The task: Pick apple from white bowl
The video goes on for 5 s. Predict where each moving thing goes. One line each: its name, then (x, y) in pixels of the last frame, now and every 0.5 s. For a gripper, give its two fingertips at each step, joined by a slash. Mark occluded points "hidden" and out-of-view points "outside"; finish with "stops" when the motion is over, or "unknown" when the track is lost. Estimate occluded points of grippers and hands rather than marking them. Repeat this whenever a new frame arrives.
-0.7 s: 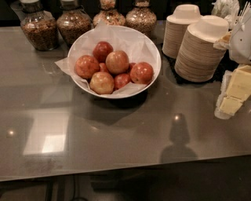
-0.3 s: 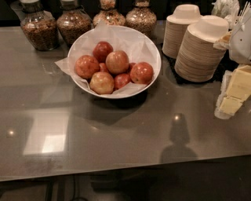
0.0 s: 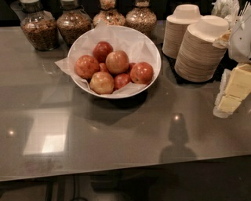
robot gripper with yellow fingers: (221, 114)/(214, 45) (204, 105)/(200, 39) (195, 100)/(194, 36) (185, 93)/(185, 33) (162, 77)/(165, 25) (142, 66)/(147, 20) (130, 66)/(134, 23) (122, 68)/(124, 28) (119, 71)/(120, 33) (117, 73)/(118, 37) (117, 73)/(118, 41)

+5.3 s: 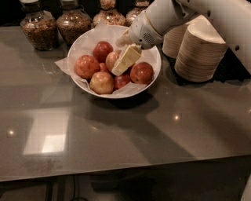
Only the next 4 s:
robot gripper with yellow fingers: (116, 73)/(117, 44) (115, 74)/(117, 46) (114, 76)/(116, 48) (114, 77)/(115, 50) (113, 73)/(115, 51) (113, 73)/(115, 52) (113, 73)/(115, 52) (114, 72)/(113, 50) (119, 73)/(116, 47)

